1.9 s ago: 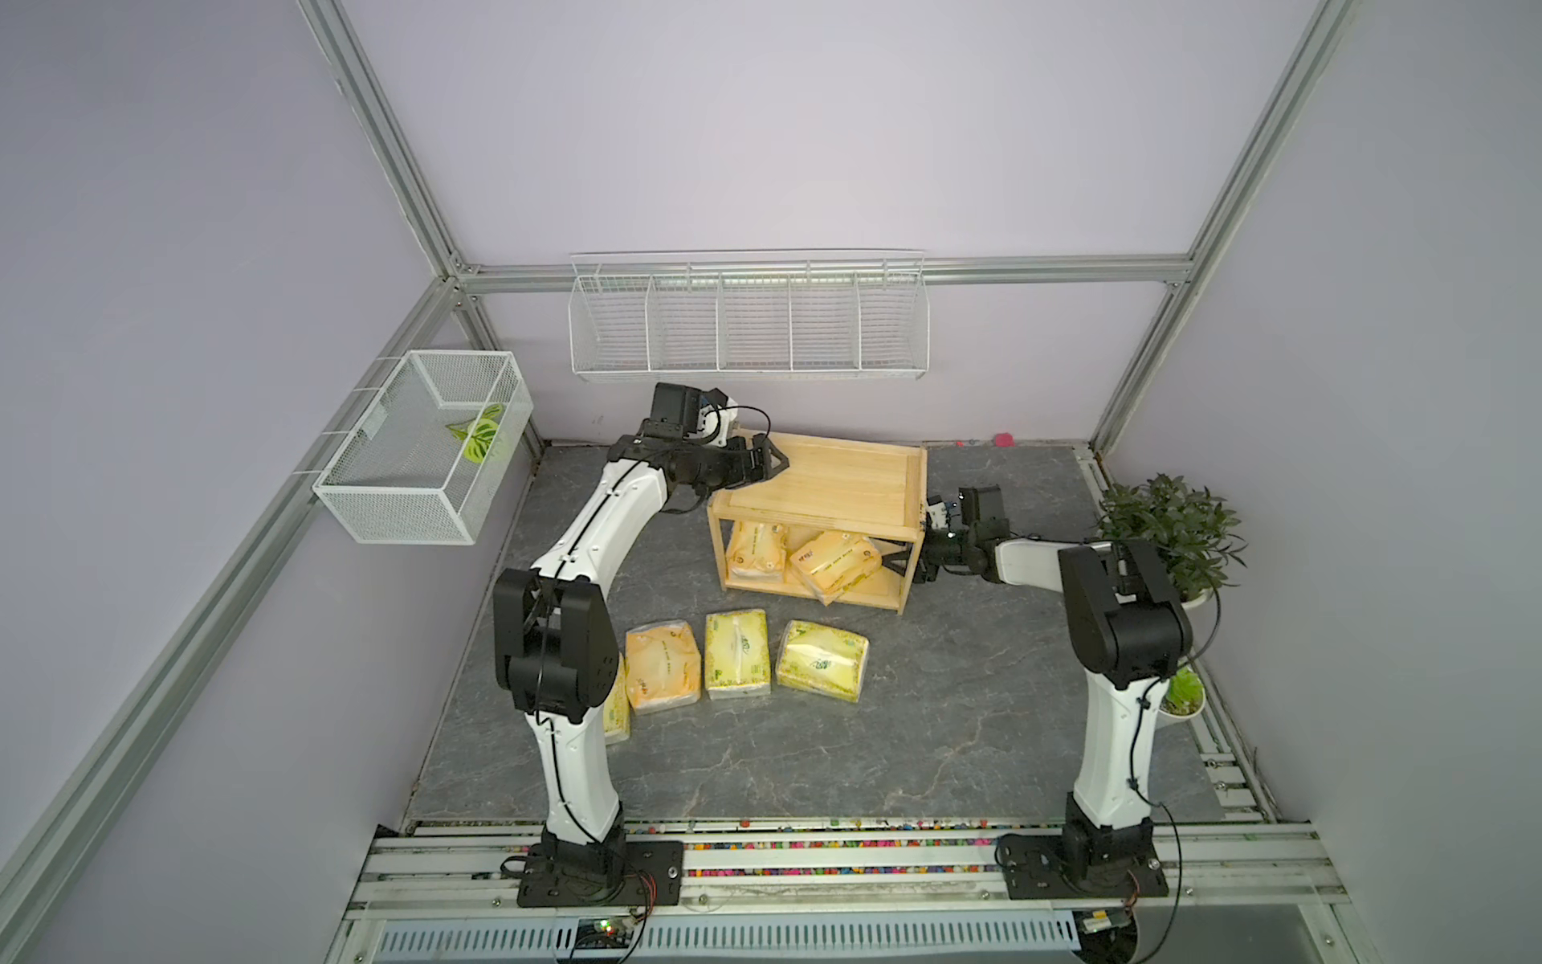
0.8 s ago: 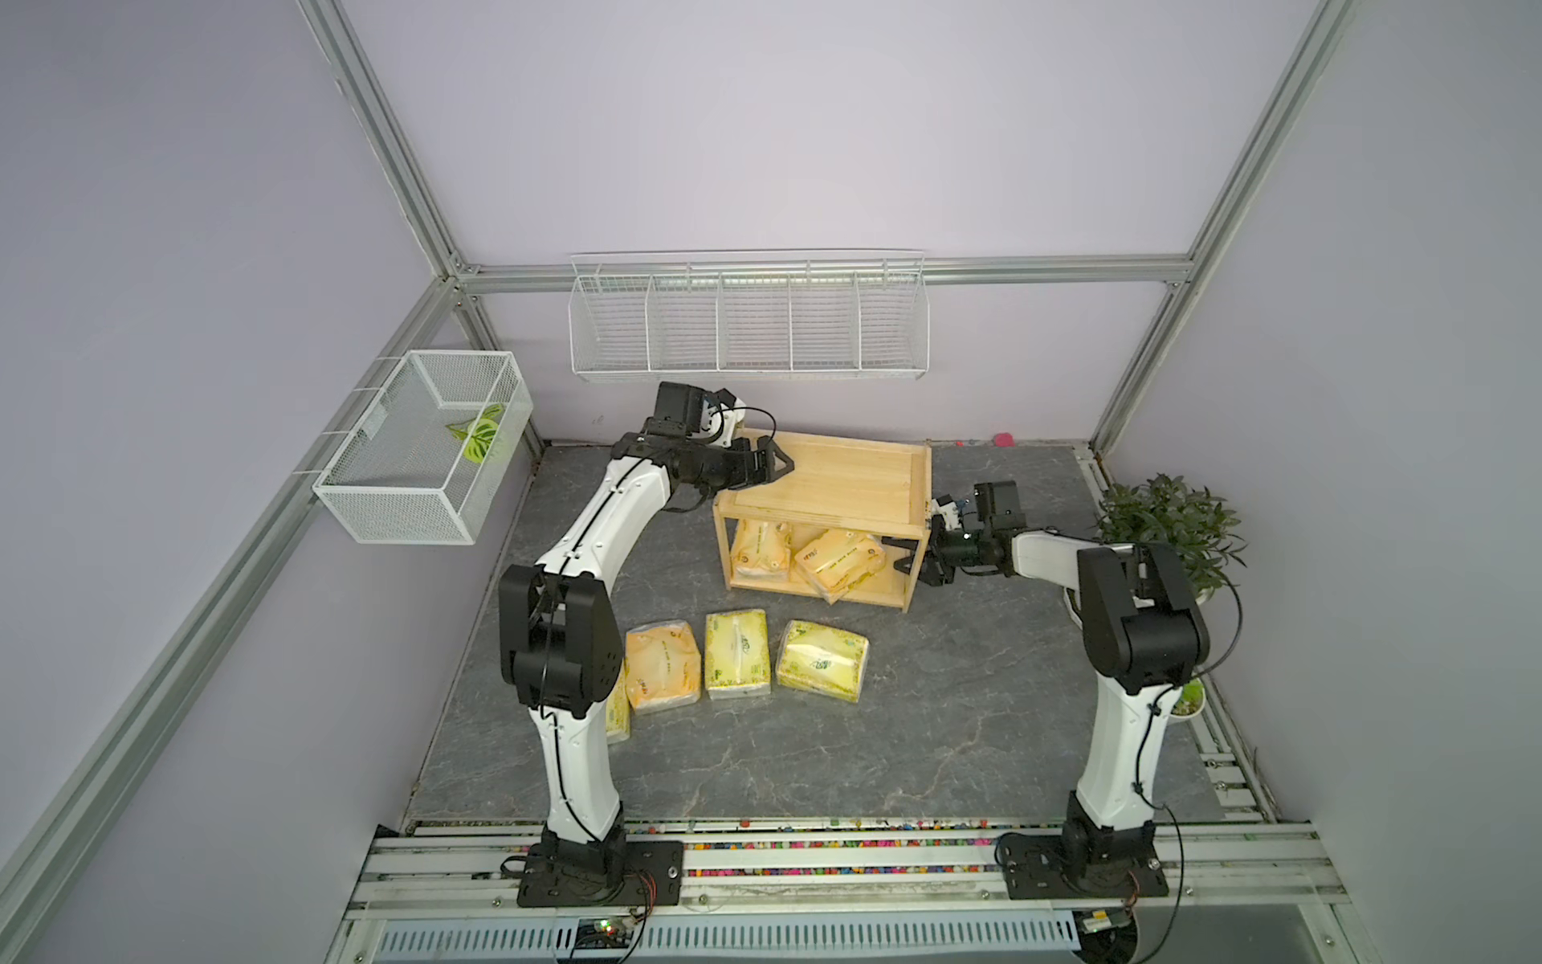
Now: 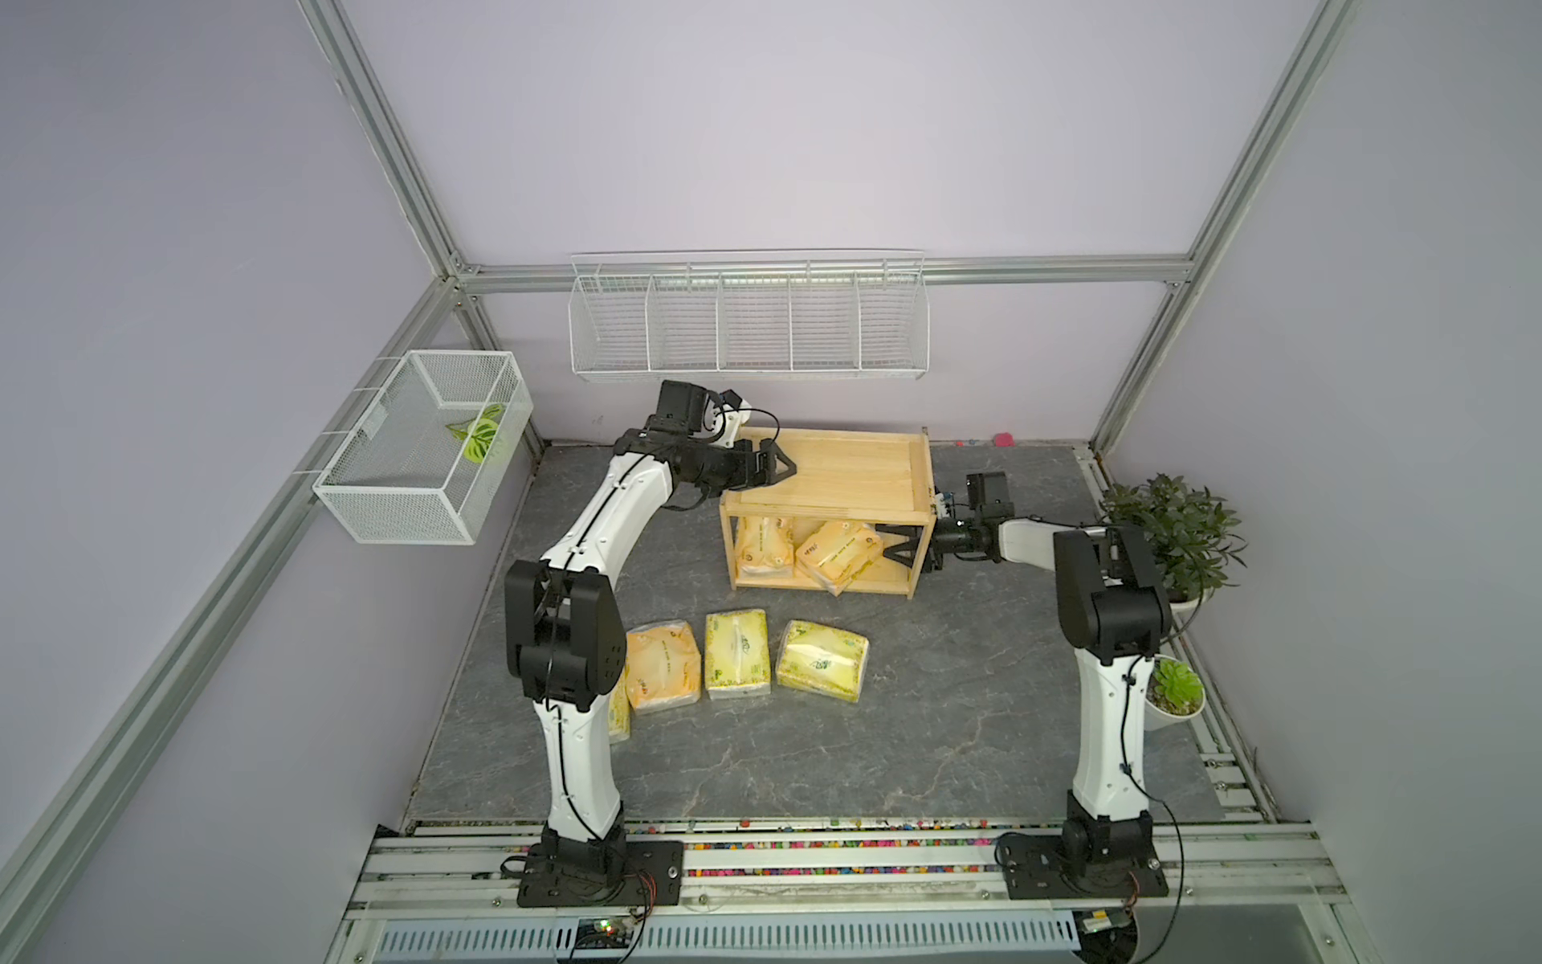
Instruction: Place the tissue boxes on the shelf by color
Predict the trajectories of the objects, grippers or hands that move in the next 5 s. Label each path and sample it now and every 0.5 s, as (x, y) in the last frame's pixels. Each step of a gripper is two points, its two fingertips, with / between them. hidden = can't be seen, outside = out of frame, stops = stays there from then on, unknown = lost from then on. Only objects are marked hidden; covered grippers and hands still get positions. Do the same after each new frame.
orange tissue pack: (663, 665) (663, 665) (663, 665) (663, 665) (663, 665) (663, 665) (663, 667) (668, 665) (754, 633) (781, 648) (781, 648)
yellow tissue pack: (737, 653) (737, 653) (737, 653) (737, 653) (737, 653) (737, 653) (737, 653) (743, 653) (823, 647) (850, 655) (887, 652)
yellow tissue pack: (822, 660) (822, 660) (822, 660) (822, 660) (822, 660) (822, 660) (822, 660) (826, 661) (896, 665) (928, 669) (963, 658)
left gripper: (798, 463)/(793, 472) (798, 465)/(793, 475) (805, 465)/(800, 475) (738, 449)/(742, 477) (687, 488)/(696, 519) (644, 555)/(656, 581) (636, 552)/(646, 584) (635, 550)/(645, 583) (652, 558)/(664, 587) (681, 571)/(693, 600) (700, 574)/(710, 601)
right gripper: (877, 528)/(884, 554) (867, 521)/(899, 545) (889, 523)/(916, 547) (940, 503)/(963, 538) (857, 546)/(873, 586) (707, 619)/(714, 662) (664, 628)/(673, 669) (665, 630)/(674, 671) (765, 606)/(769, 647) (781, 617)/(783, 656) (818, 622)/(818, 661)

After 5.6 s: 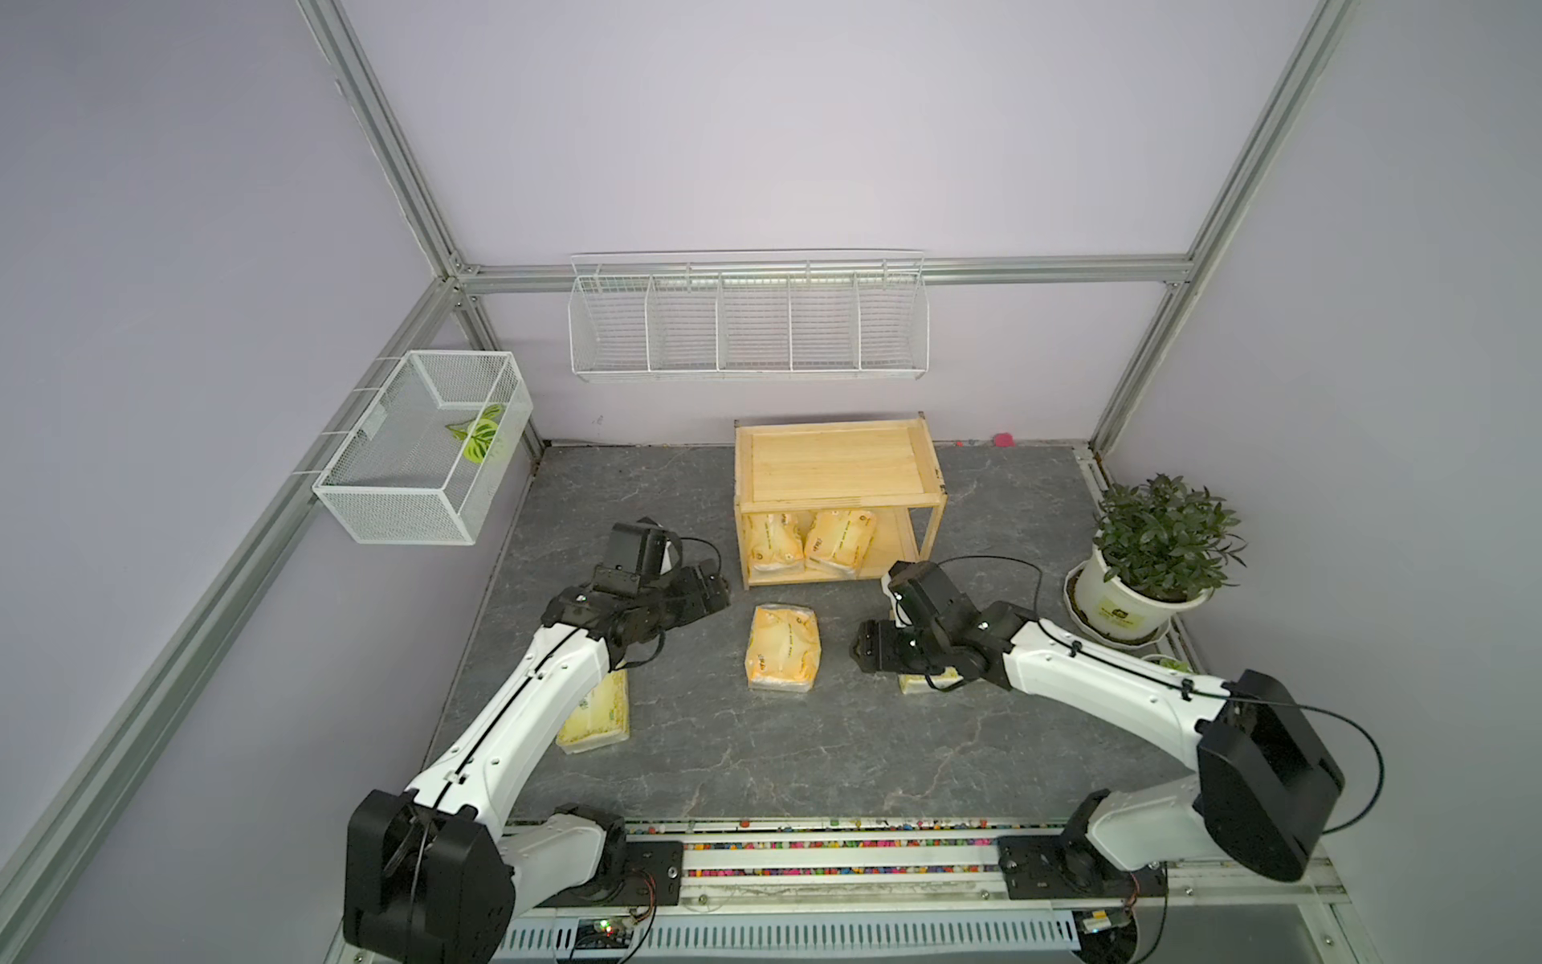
orange tissue pack: (781, 648) (781, 648) (781, 646) (785, 646) (793, 658) (790, 658) (788, 659) (800, 653) (822, 639) (938, 601) (1003, 560)
left gripper: (723, 576)/(730, 602) (767, 602)/(768, 619) (785, 619)/(783, 634) (790, 622)/(785, 636) (798, 634)/(790, 646) (799, 629)/(793, 641) (799, 627)/(793, 640) (789, 589)/(786, 609) (761, 504)/(766, 535) (761, 487)/(766, 515) (763, 476)/(768, 503)
right gripper: (860, 627)/(858, 668) (816, 639)/(808, 664) (788, 639)/(783, 653) (781, 643)/(805, 684) (802, 658)/(841, 696) (802, 646)/(835, 683) (792, 650)/(820, 679) (810, 655)/(826, 674) (836, 643)/(846, 656) (949, 609)/(959, 621) (1013, 569)/(1023, 580)

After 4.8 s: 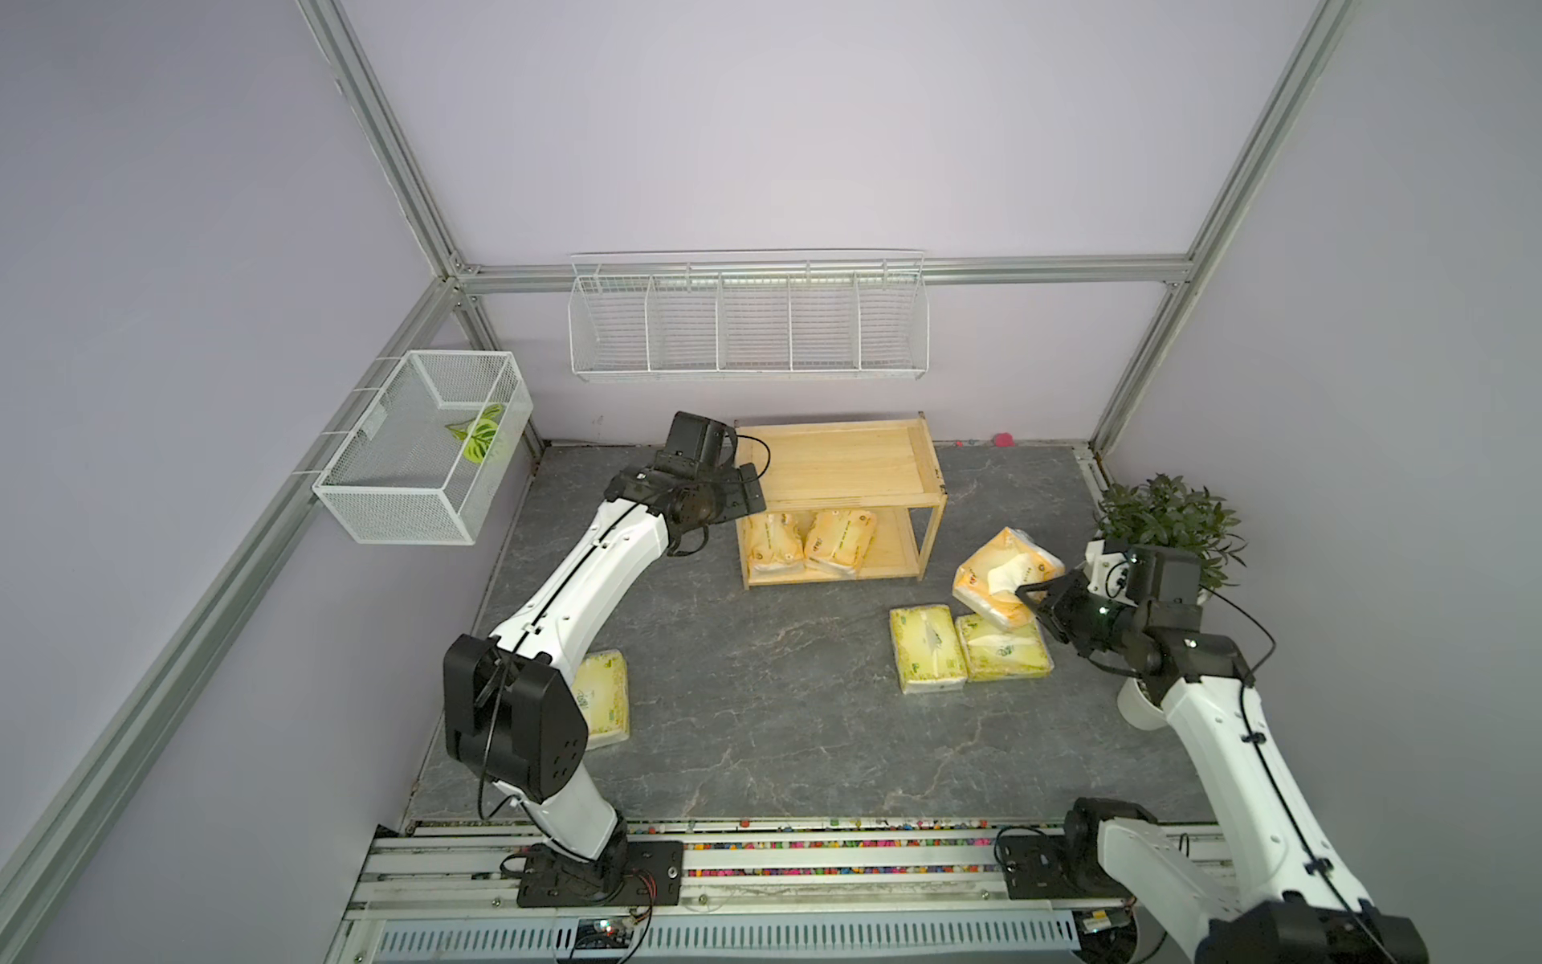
orange tissue pack: (1007, 578) (997, 534) (972, 524) (938, 538) (907, 549) (891, 549) (883, 549) stops
right gripper: (1017, 588)/(1026, 600) (1008, 540)/(1018, 550) (985, 524)/(994, 533) (953, 529)/(961, 538) (923, 533)/(932, 543) (897, 533)/(920, 546) (916, 520)/(933, 550) (935, 508)/(953, 542) (930, 511)/(948, 538) (922, 518)/(932, 542) (917, 522)/(926, 547)

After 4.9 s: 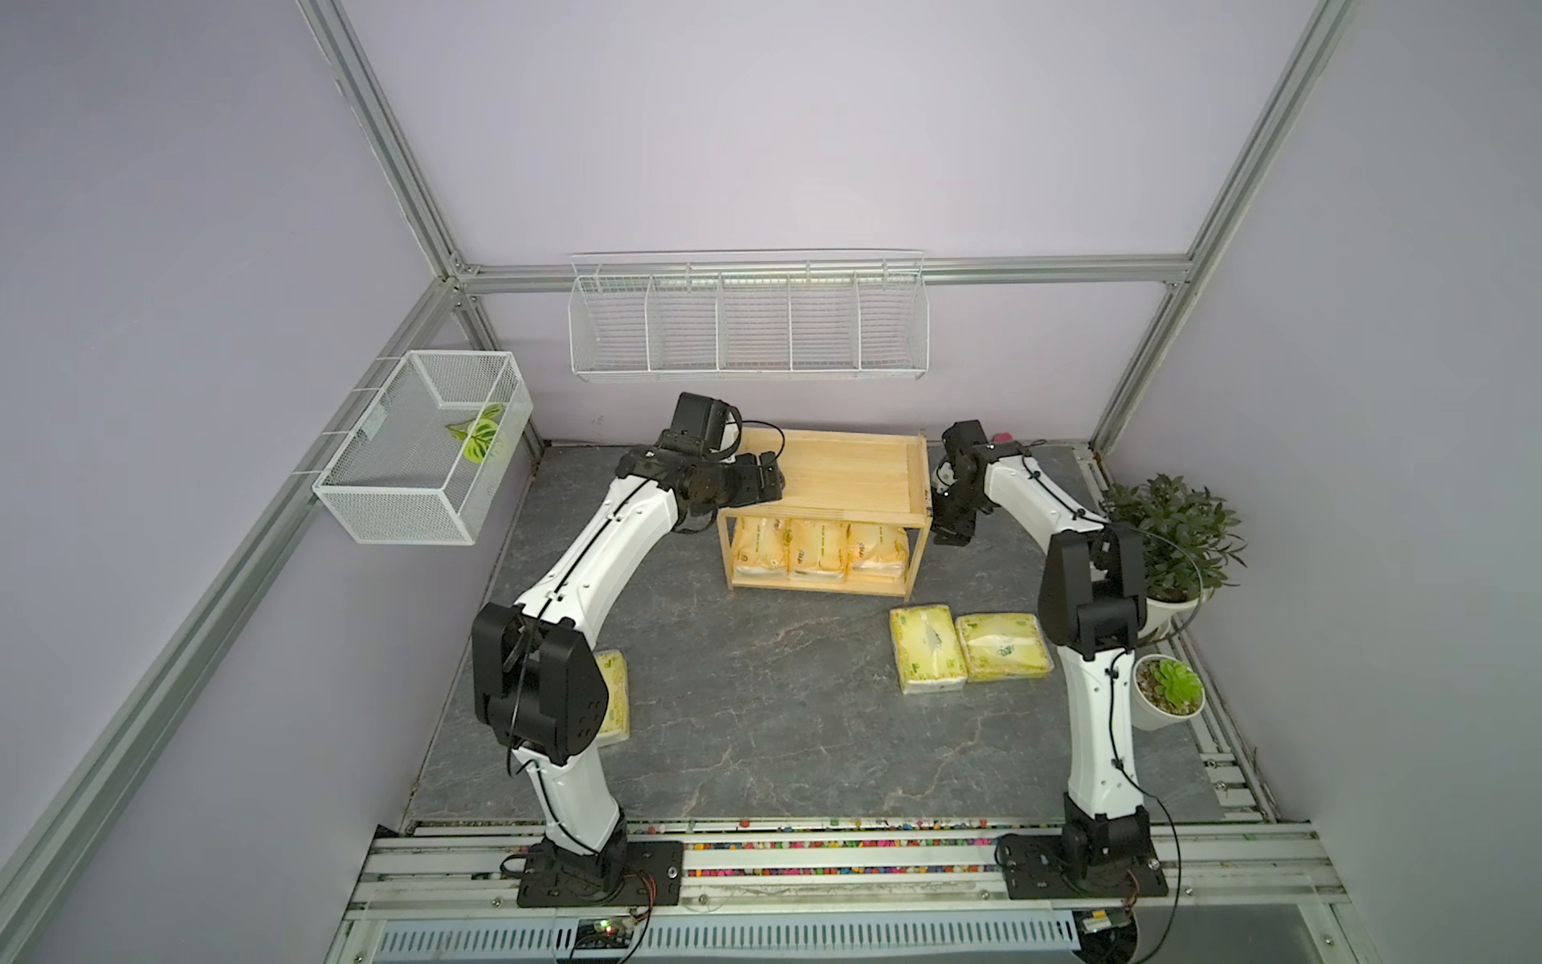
yellow tissue pack: (593, 701) (593, 701) (593, 701) (593, 701) (593, 701) (614, 687) (646, 672) stops
left gripper: (781, 468)/(783, 496) (724, 508)/(733, 538) (664, 551)/(678, 583) (589, 605)/(598, 632) (595, 639)/(590, 658) (617, 636)/(605, 660) (648, 630)/(634, 656) (620, 616)/(608, 640) (636, 625)/(622, 647) (650, 630)/(636, 654) (655, 633)/(640, 656)
right gripper: (920, 518)/(930, 542) (893, 543)/(899, 574) (865, 569)/(865, 607) (734, 664)/(744, 707) (718, 668)/(728, 709) (742, 651)/(747, 689) (741, 647)/(741, 683) (715, 640)/(704, 668) (694, 639)/(679, 663) (669, 651)/(653, 675) (669, 670)/(660, 685)

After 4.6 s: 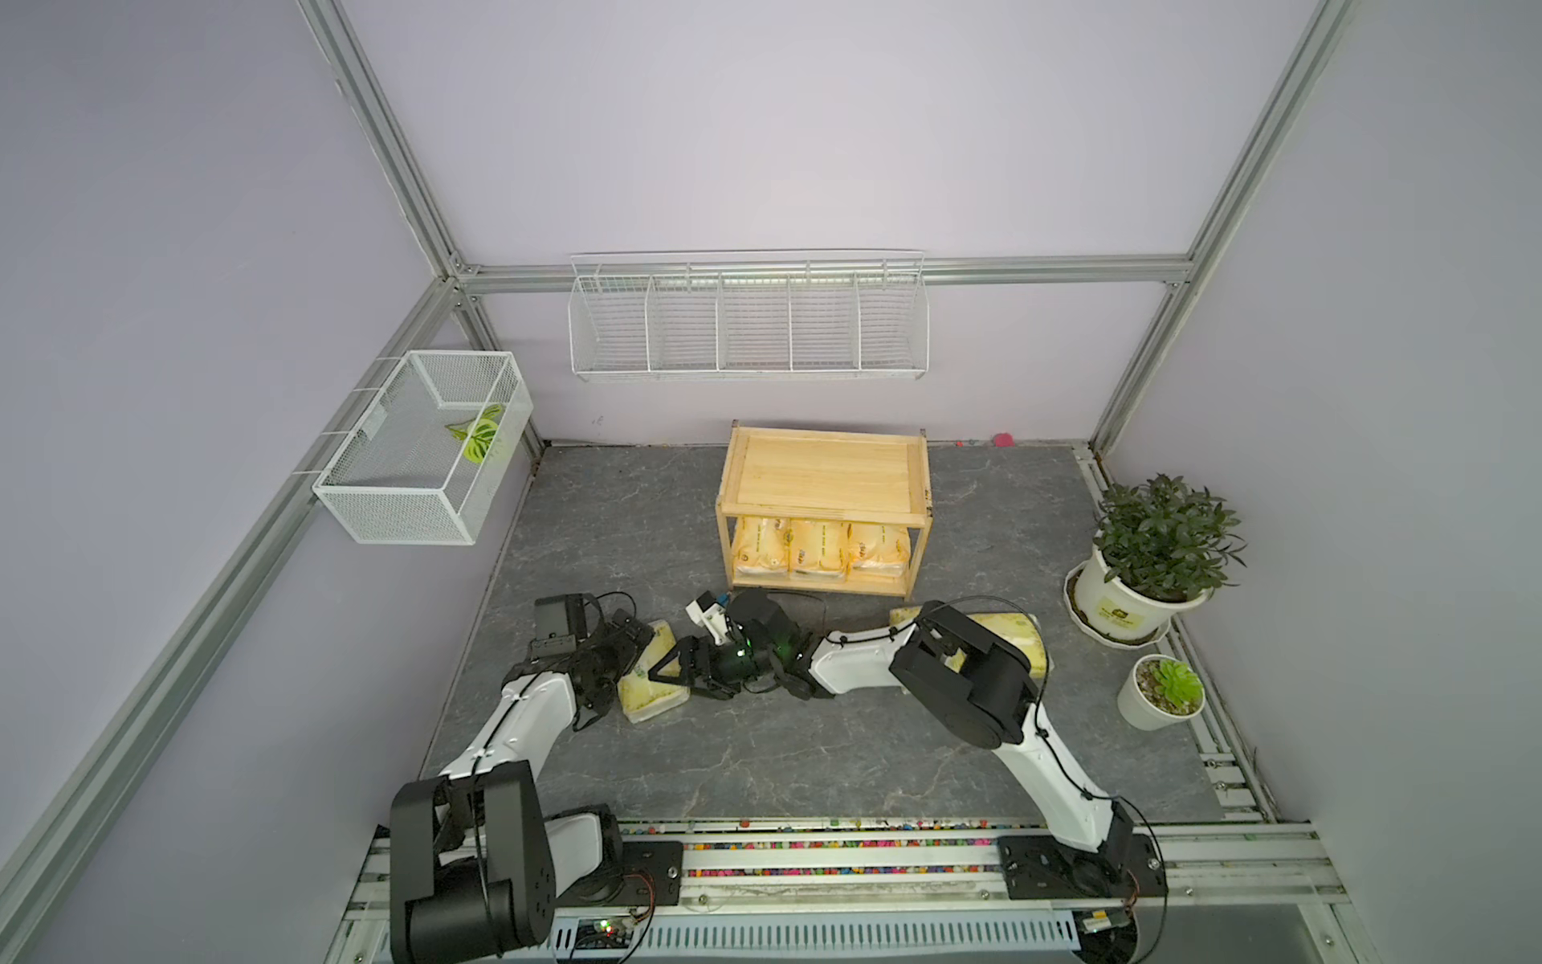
yellow tissue pack: (651, 672) (653, 675) (656, 654) (716, 560) (791, 443) (775, 447) (763, 462) stops
left gripper: (653, 631)/(639, 656) (655, 634)/(641, 656) (619, 536)/(625, 557) (629, 474)/(643, 499) (669, 440)/(683, 469) (694, 422)/(708, 447) stops
right gripper: (665, 653)/(648, 677) (670, 675)/(663, 687) (673, 661)/(669, 671) (728, 573)/(730, 584) (798, 459)/(805, 471) (780, 458)/(787, 468) (759, 464)/(785, 488) (766, 464)/(793, 489) (773, 456)/(786, 473) (756, 446)/(764, 465) (749, 448)/(758, 467)

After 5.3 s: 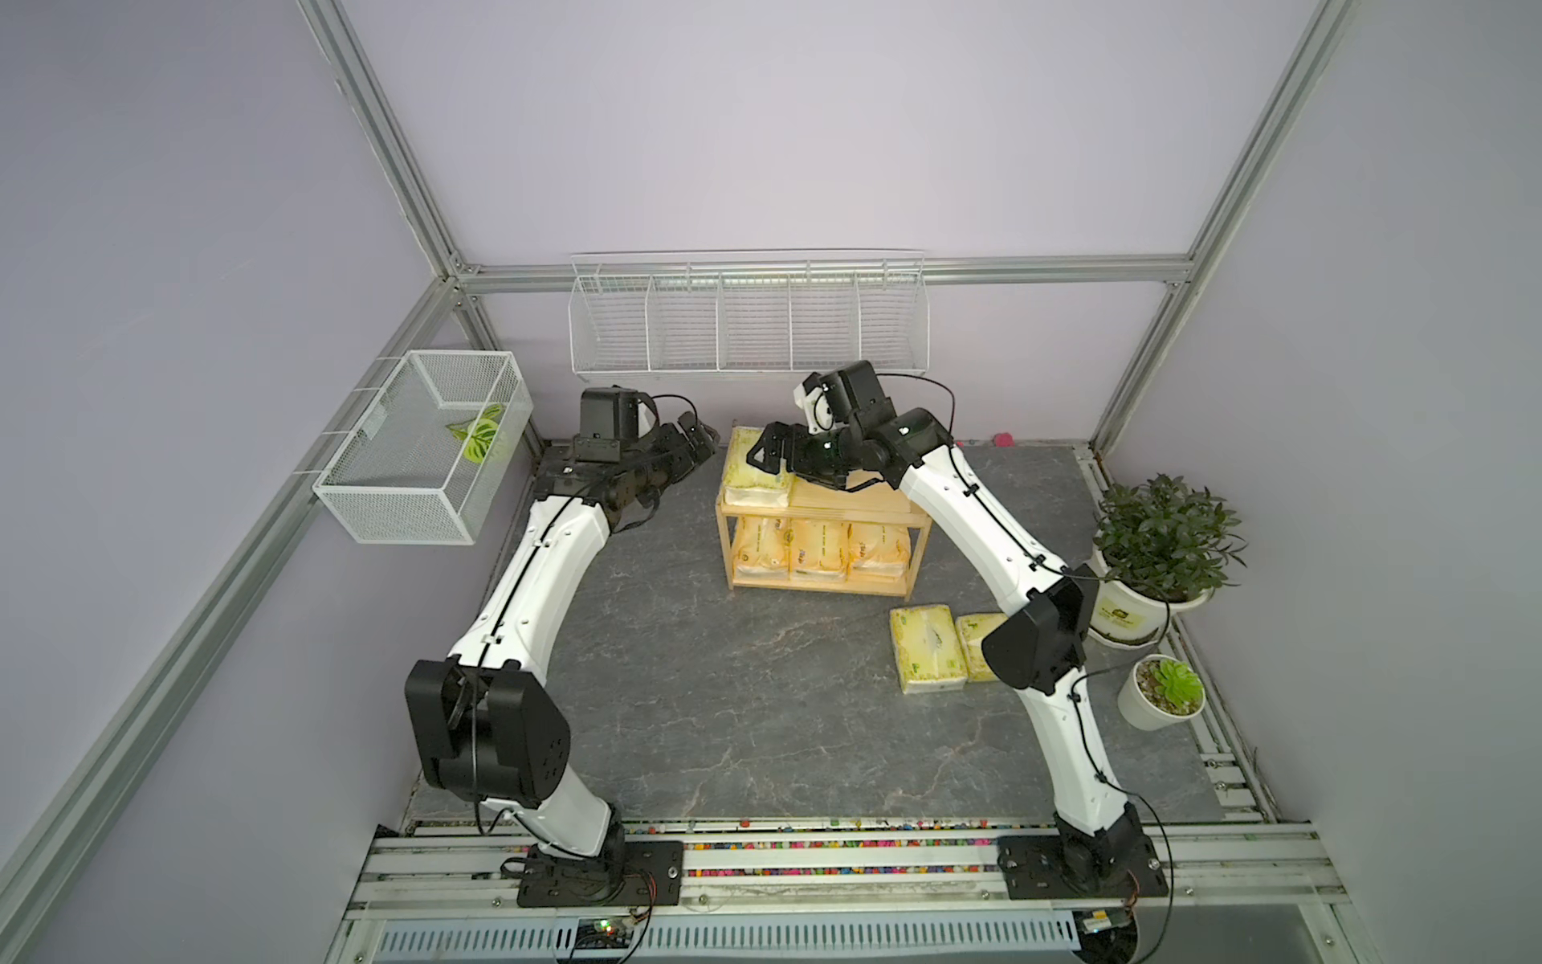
yellow tissue pack: (928, 648) (928, 648) (928, 648) (928, 648) (907, 646) (880, 642) (858, 639) (858, 639) (860, 640) stops
left gripper: (701, 419)/(716, 446) (744, 459)/(752, 495) (796, 553)/(799, 589) (814, 596)/(819, 632) (815, 612)/(820, 647) (809, 617)/(814, 652) (808, 619)/(812, 653) (846, 619)/(843, 652) (869, 619)/(862, 648) (882, 631)/(872, 660) (883, 629)/(873, 658)
right gripper: (752, 451)/(761, 470) (874, 477)/(899, 516) (918, 590)/(930, 623) (933, 634)/(930, 666) (907, 644)/(900, 676) (866, 641)/(859, 674) (844, 639)/(836, 672) (897, 647)/(886, 675) (885, 666)/(925, 709) (874, 652)/(904, 695) (873, 647)/(894, 691)

